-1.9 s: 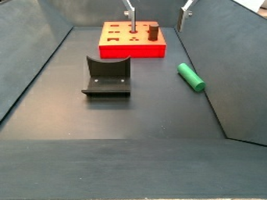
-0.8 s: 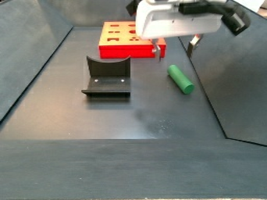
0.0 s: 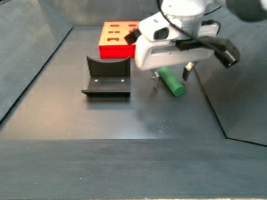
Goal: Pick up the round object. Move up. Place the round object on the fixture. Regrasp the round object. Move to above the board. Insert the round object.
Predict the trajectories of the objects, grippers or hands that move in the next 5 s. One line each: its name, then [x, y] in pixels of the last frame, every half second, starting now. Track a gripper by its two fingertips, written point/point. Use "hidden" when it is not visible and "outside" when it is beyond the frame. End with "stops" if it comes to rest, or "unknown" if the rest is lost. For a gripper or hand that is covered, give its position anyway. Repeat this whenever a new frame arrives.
green cylinder: [171, 81] [171, 81] [171, 80] [170, 79] [171, 67] [175, 48] [179, 29] [175, 11] [161, 3] [144, 1] [131, 7]
gripper: [157, 85]/[182, 80] [163, 85]/[175, 83] [163, 84]/[174, 82] [163, 85]/[174, 82] [164, 72]/[176, 70] [165, 57]/[178, 55] [170, 35]/[183, 34] [165, 17]/[181, 17] [149, 8]/[167, 8] [133, 2]/[151, 3] [121, 21]/[139, 21]

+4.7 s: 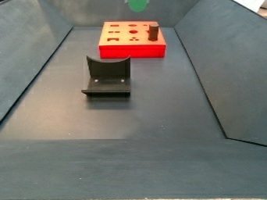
green cylinder: [137, 0] [127, 12] [116, 24] [108, 39] [109, 61] hidden [108, 71] stops
gripper: [128, 1]/[146, 2] [115, 25]/[133, 25] [104, 26]/[121, 25] [100, 41]/[116, 41] [102, 64]/[116, 64] [101, 74]/[114, 74] [91, 70]/[121, 69] [86, 49]/[120, 49] [84, 30]/[119, 29] [87, 6]/[122, 4] [87, 8]/[122, 4]

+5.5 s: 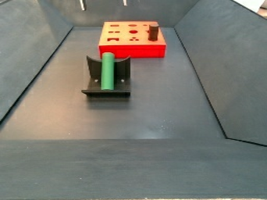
green cylinder: [108, 71] [108, 71] [108, 71] [108, 71] [108, 71] [108, 71] [108, 70] [108, 61] [106, 39] [105, 12] [105, 0]
gripper: [87, 9]/[122, 6] [87, 8]/[124, 5] [87, 6]/[124, 4] [87, 7]/[125, 4] [93, 36]/[127, 31] [95, 56]/[127, 52] [95, 69]/[125, 66] [102, 57]/[116, 55] [99, 34]/[114, 33] [96, 7]/[113, 6] outside

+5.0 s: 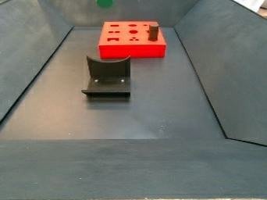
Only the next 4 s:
green cylinder: [105, 0] hidden hidden hidden hidden hidden hidden hidden [132, 12]
gripper: outside outside outside outside outside outside outside outside [127, 4]/[138, 5]

